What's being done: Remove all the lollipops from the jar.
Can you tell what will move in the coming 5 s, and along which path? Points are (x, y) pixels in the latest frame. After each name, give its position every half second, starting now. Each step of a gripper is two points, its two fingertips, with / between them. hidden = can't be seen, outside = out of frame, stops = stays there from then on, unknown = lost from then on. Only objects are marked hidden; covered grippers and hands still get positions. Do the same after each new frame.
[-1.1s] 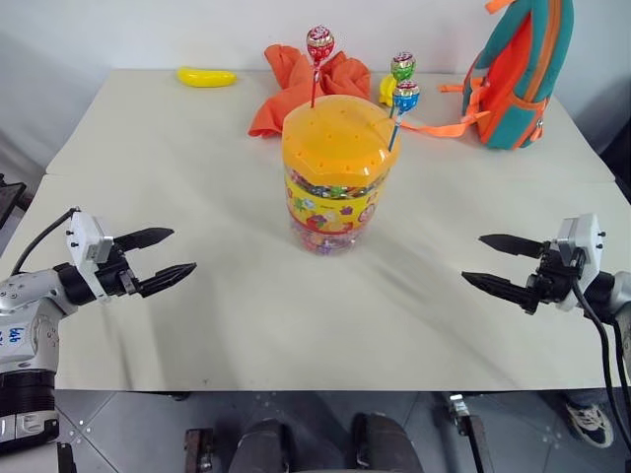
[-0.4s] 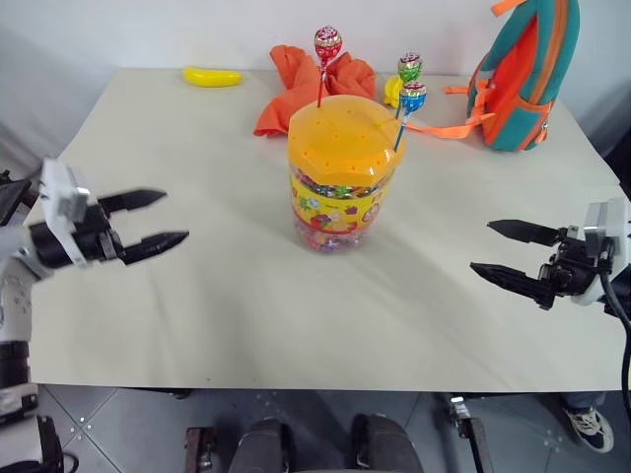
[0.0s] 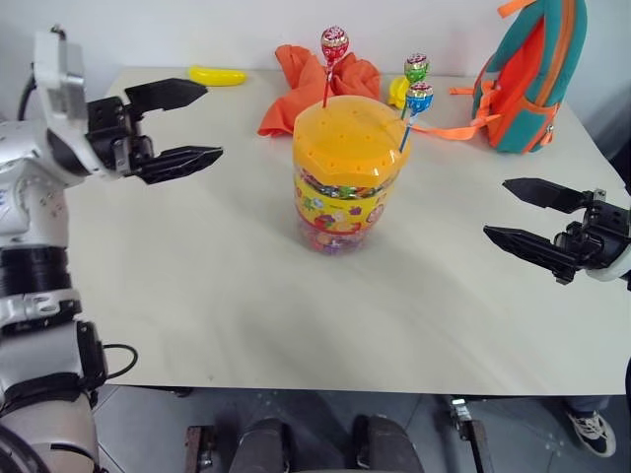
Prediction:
red lollipop: (332, 59) (334, 58) (336, 55) (325, 39) (251, 10) (179, 108) (140, 202) (119, 257) (118, 257) (115, 258) (110, 261)
blue lollipop: (415, 109) (418, 108) (419, 108) (419, 108) (416, 107) (412, 107) (417, 108) (421, 108) (418, 108) (418, 104) (447, 92)
left gripper: (208, 90)/(223, 151) (300, 70)/(312, 118) (333, 74)/(343, 100) (334, 57)/(337, 63) (259, 24)/(263, 29) (192, 116)/(195, 121) (160, 196)/(162, 201) (155, 219)/(159, 229) (177, 176)/(183, 216) (196, 142)/(202, 206) (199, 145)/(202, 207)
right gripper: (502, 183)/(483, 229) (502, 173)/(481, 219) (517, 175)/(491, 220) (525, 167)/(497, 214) (511, 167)/(494, 221) (500, 162)/(486, 214) (489, 163)/(477, 213) (473, 157)/(459, 205) (427, 137)/(409, 179) (392, 116)/(374, 147) (421, 104)/(417, 110)

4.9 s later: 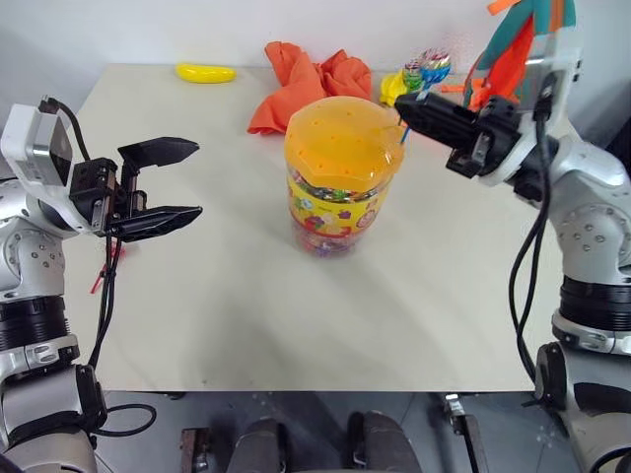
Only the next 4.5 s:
blue lollipop: (426, 86) (530, 118) (517, 229) (512, 245) stops
green lollipop: (411, 85) (411, 84) (411, 84) (411, 84) (411, 84) (409, 85) (418, 57) (457, 53) (509, 152) (561, 250)
left gripper: (199, 147)/(203, 210) (196, 137)/(198, 196) (189, 149)/(193, 202) (188, 148)/(193, 202) (191, 145)/(195, 200) (187, 145)/(192, 201) (183, 143)/(190, 201) (184, 140)/(192, 195) (180, 151)/(190, 198) (175, 162)/(188, 201)
right gripper: (399, 97)/(394, 103) (510, 134)/(506, 138) (507, 237)/(506, 241) (493, 220)/(485, 231) (454, 141)/(432, 171) (403, 98)/(383, 124) (394, 59)/(384, 71) (431, 53)/(427, 59) (491, 156)/(487, 161) (550, 259)/(547, 263)

